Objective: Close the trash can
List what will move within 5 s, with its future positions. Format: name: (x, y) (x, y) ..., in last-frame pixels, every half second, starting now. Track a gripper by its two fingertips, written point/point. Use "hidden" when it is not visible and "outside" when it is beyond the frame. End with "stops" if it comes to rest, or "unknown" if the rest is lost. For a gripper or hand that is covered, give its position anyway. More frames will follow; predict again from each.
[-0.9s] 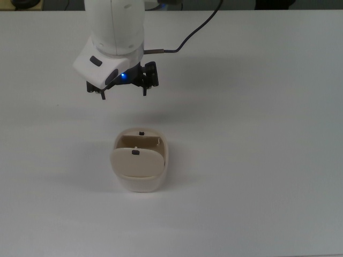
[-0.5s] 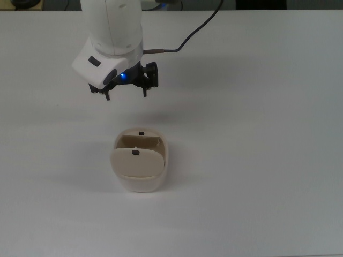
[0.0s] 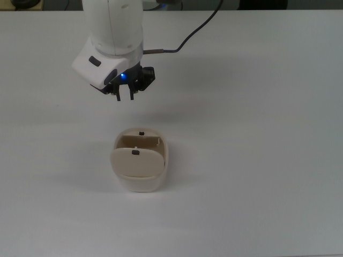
beige trash can lid: (137, 163) (137, 163) (137, 163) (137, 163) (137, 162) (138, 160) (139, 155) (139, 152) stops
gripper: (120, 98)/(132, 97) (126, 98)/(126, 98) (126, 124)/(127, 124) (130, 150)/(130, 150) (134, 169)/(135, 169) (135, 164)/(136, 164) (137, 148)/(137, 148) (139, 144)/(139, 144) (136, 141)/(136, 141) (114, 107)/(136, 108) (105, 99)/(144, 99)

